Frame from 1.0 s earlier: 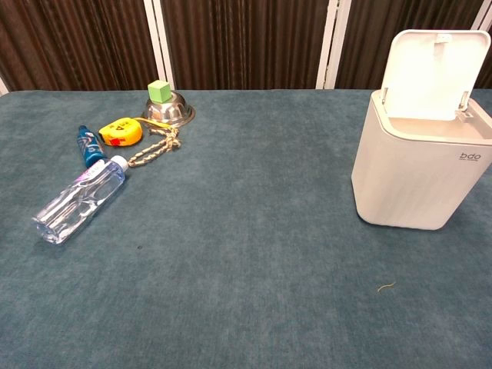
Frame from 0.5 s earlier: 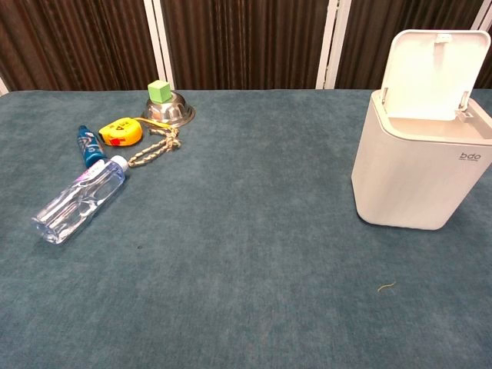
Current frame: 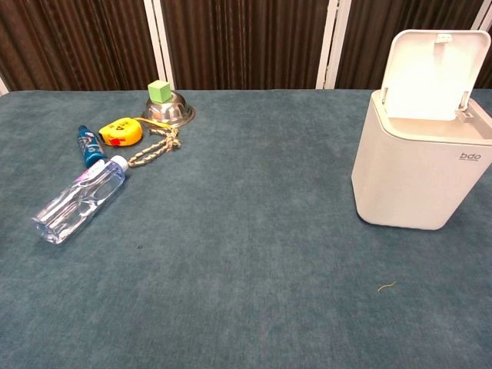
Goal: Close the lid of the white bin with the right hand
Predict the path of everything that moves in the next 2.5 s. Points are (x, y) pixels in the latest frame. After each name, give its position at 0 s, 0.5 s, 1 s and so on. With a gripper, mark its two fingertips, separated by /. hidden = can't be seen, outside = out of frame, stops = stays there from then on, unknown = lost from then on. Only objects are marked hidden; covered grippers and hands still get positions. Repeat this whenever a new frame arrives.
white bin lid: (432, 75) (432, 75) (433, 75) (439, 78) (441, 96) (432, 116)
right gripper: outside outside (422, 30)/(420, 27) (440, 46)/(437, 44) (447, 93)/(445, 90) (440, 135)/(437, 133)

